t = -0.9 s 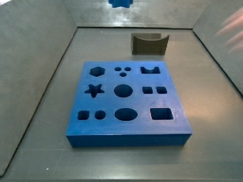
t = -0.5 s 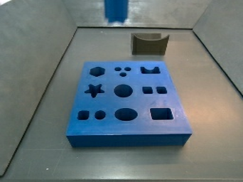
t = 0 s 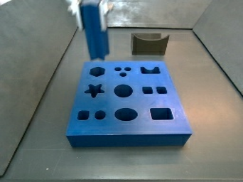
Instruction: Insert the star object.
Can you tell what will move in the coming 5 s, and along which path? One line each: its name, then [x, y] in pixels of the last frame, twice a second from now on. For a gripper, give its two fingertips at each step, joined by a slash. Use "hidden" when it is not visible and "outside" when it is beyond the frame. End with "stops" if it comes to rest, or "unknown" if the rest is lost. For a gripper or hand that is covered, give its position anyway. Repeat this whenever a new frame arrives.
blue star peg: [95, 31] [87, 55] [83, 68] [86, 71] [87, 72] [87, 72] [88, 72] [90, 76] [91, 84] [91, 86] [91, 86]
robot gripper: [81, 30]/[104, 30] [73, 57]/[94, 57] [71, 69]/[90, 70] [73, 73]/[92, 75] [74, 72]/[91, 76] [75, 72]/[91, 77] [77, 71]/[91, 76] [79, 75]/[92, 81] [83, 84]/[95, 90] [83, 87]/[94, 93] [83, 87]/[92, 94]

